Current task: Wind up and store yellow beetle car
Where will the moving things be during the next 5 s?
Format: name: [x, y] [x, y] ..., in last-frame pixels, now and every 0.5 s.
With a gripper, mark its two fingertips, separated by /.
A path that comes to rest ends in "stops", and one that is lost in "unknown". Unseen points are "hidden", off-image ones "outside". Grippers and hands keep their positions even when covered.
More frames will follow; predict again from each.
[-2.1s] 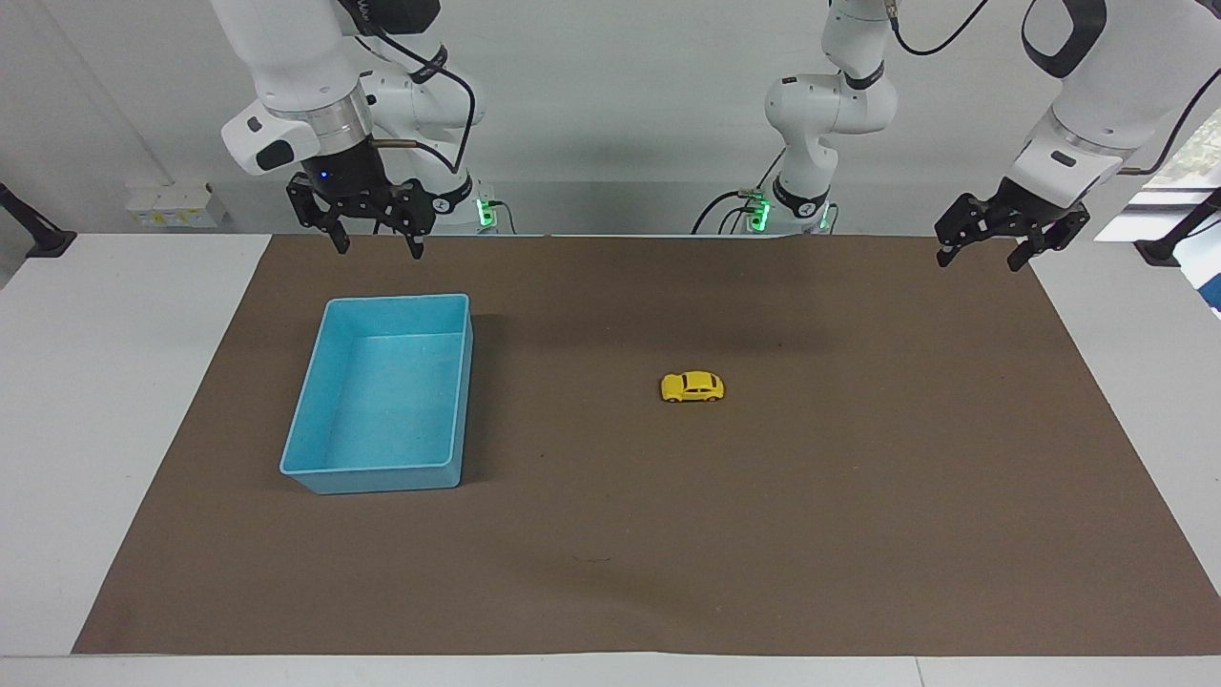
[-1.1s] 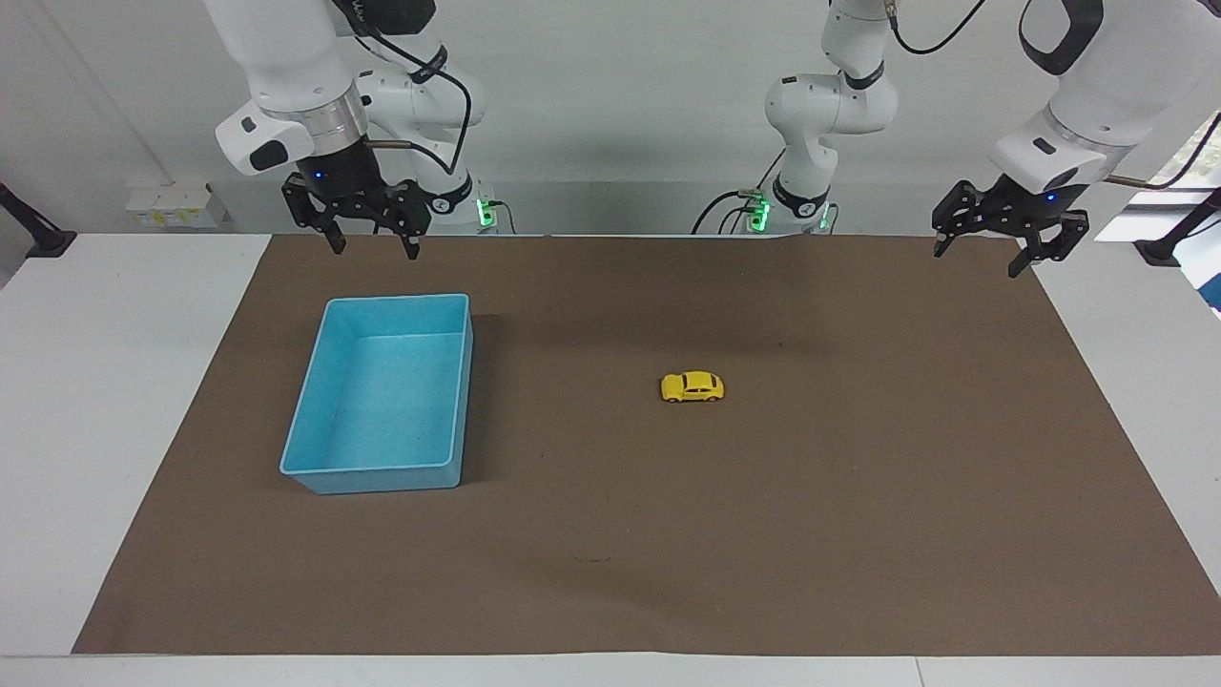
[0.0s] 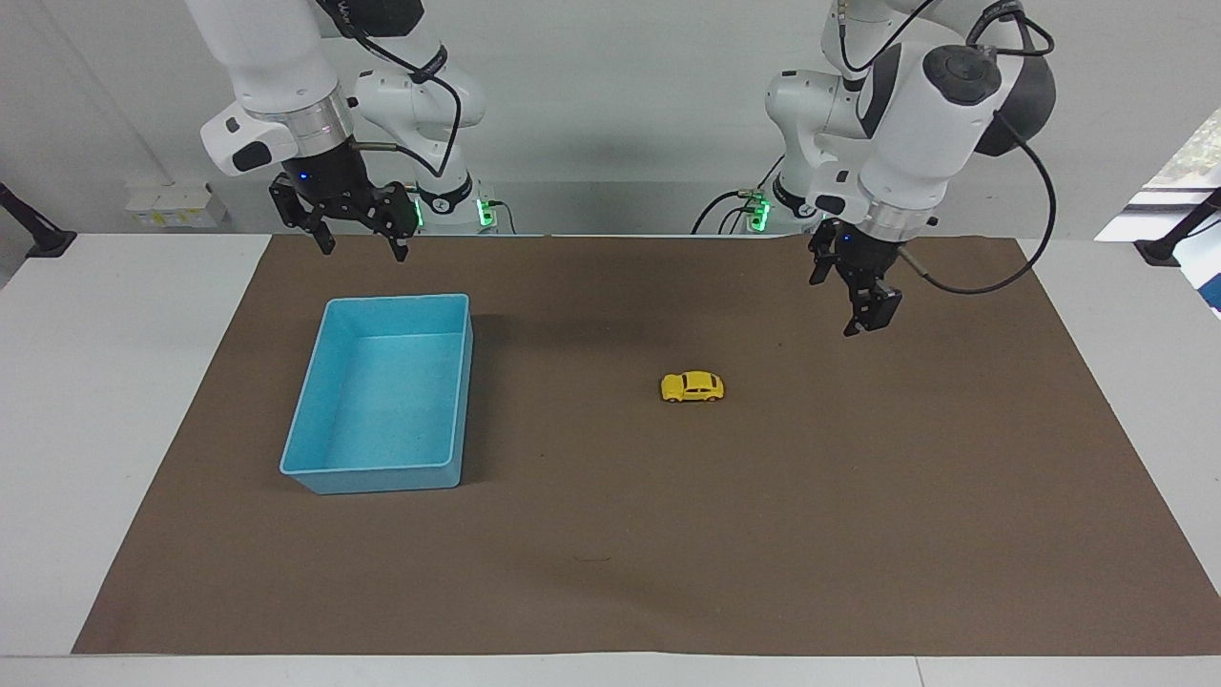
yellow beetle toy car: [693, 387] [693, 387] [693, 387] [693, 387] [692, 388] [689, 389] [692, 388] [716, 389] [767, 393] [764, 395] [695, 395]
robot's left gripper: [819, 285]/[852, 332] [758, 340]/[778, 385] [720, 362]/[733, 405] [700, 367]/[710, 409] [694, 378]/[699, 398] [689, 376]/[694, 396] [700, 377]/[704, 397] [735, 379]/[739, 399] [767, 382]/[773, 403] [786, 381]/[794, 408] [796, 360]/[821, 405]

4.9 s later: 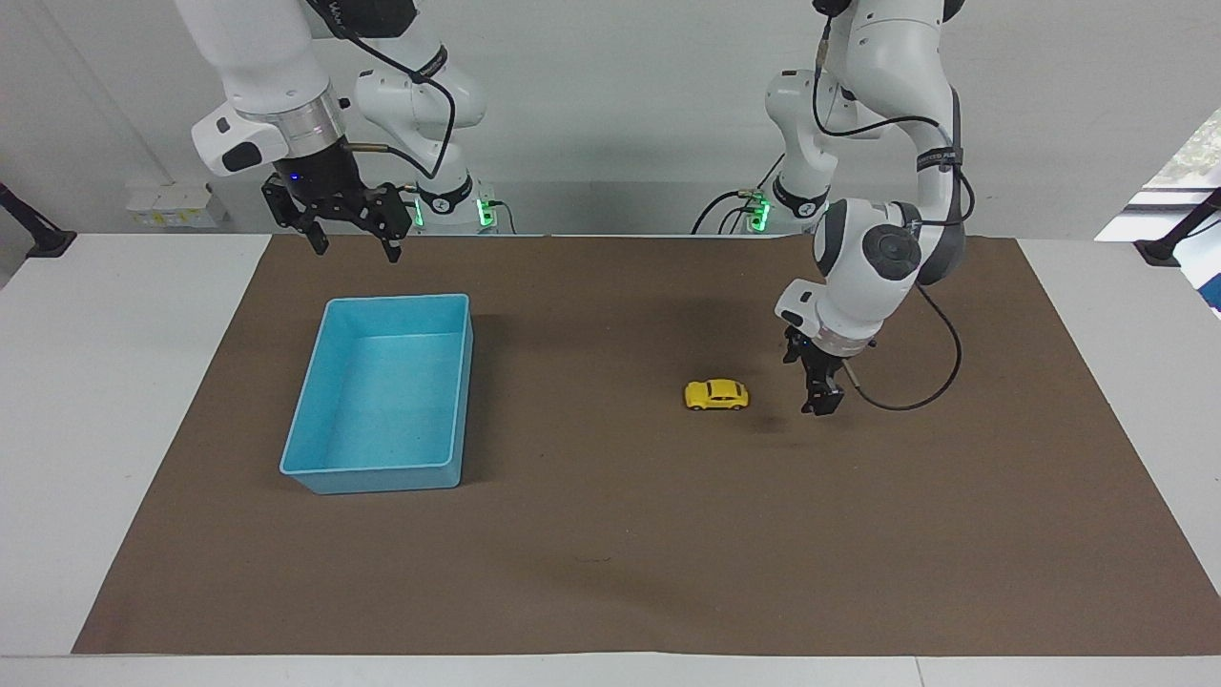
yellow beetle toy car: [715, 395] [645, 395] [538, 399] [500, 401] stops
robot's left gripper: [791, 364]/[808, 409] [817, 374]/[868, 404] [879, 368]/[939, 373] [929, 307]/[995, 309] [931, 302]/[998, 303] [932, 301]/[999, 302] [932, 301]/[998, 302] [952, 299]/[1018, 298] [946, 291]/[1012, 290] stops
robot's right gripper: [325, 249]/[392, 256] [324, 251]/[393, 255] [322, 257]/[394, 250] [338, 260]/[401, 229] [397, 285]/[430, 239] [438, 315]/[458, 267] [473, 357]/[485, 310] [480, 382]/[490, 336] [487, 412]/[495, 367] [491, 420]/[497, 376] [491, 415]/[495, 382]

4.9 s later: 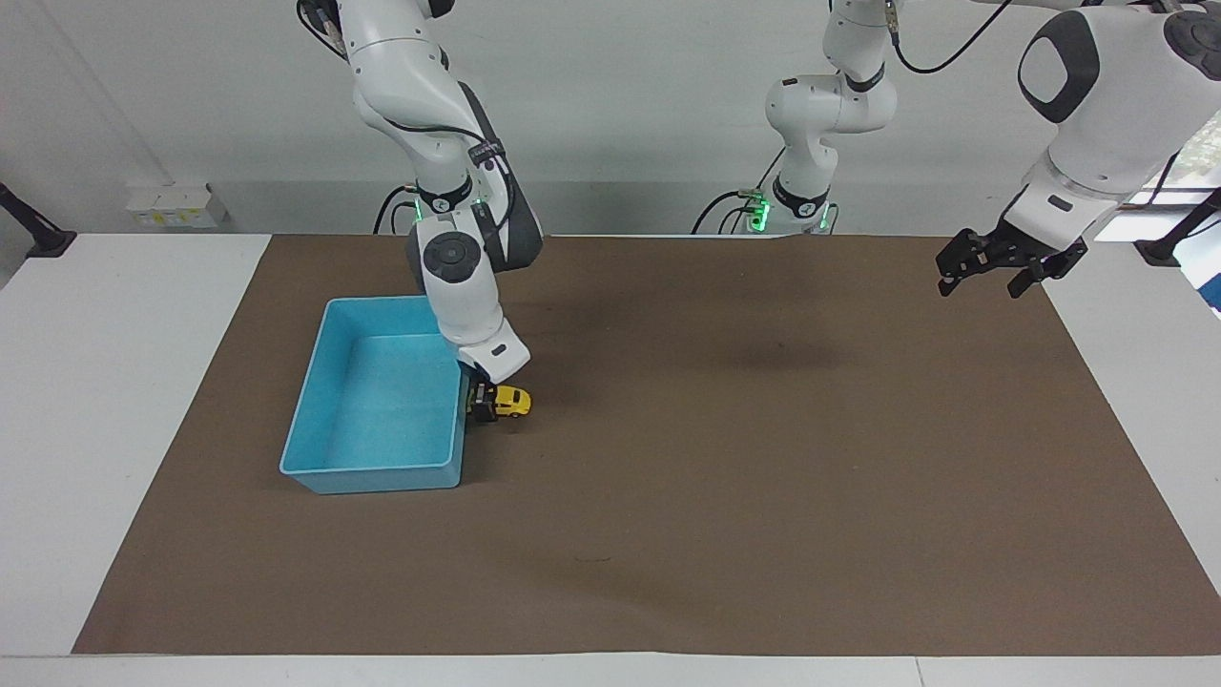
yellow beetle toy car: [500, 401] [504, 403] [522, 399] [497, 375] [451, 361] [410, 363] [404, 372] [397, 378] [403, 384] stops
robot's right gripper: [490, 417]/[495, 379] [498, 411]/[500, 390] [516, 409]/[518, 388] [496, 381]/[498, 359] [443, 371]/[446, 348] [402, 372]/[406, 349] [397, 381]/[402, 359] [393, 388]/[398, 368] [398, 393]/[403, 373] [392, 403]/[403, 359] [372, 380]/[394, 331]

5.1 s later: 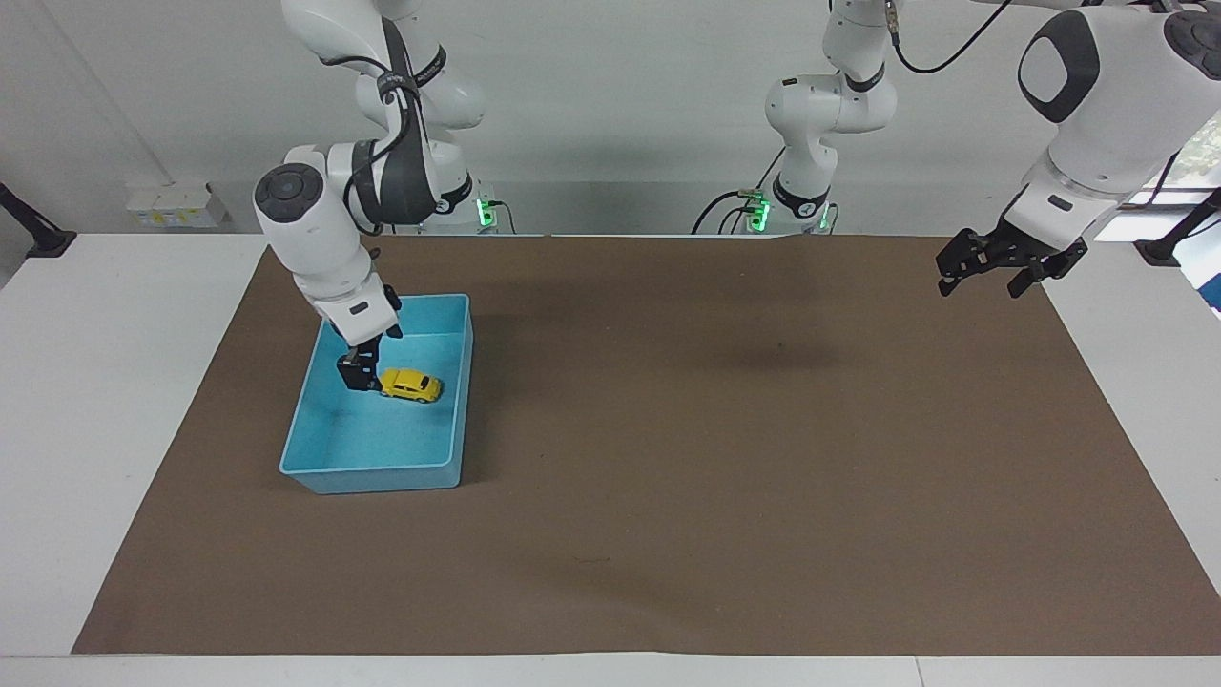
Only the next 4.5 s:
robot's right gripper: [365, 373]/[393, 325] [352, 331]/[404, 292] [352, 285]/[420, 265] [344, 271]/[415, 257] [362, 234]/[431, 233] [354, 237]/[423, 237] [350, 238]/[419, 237] [309, 241]/[379, 239] [308, 241]/[379, 238] [300, 235]/[372, 233]

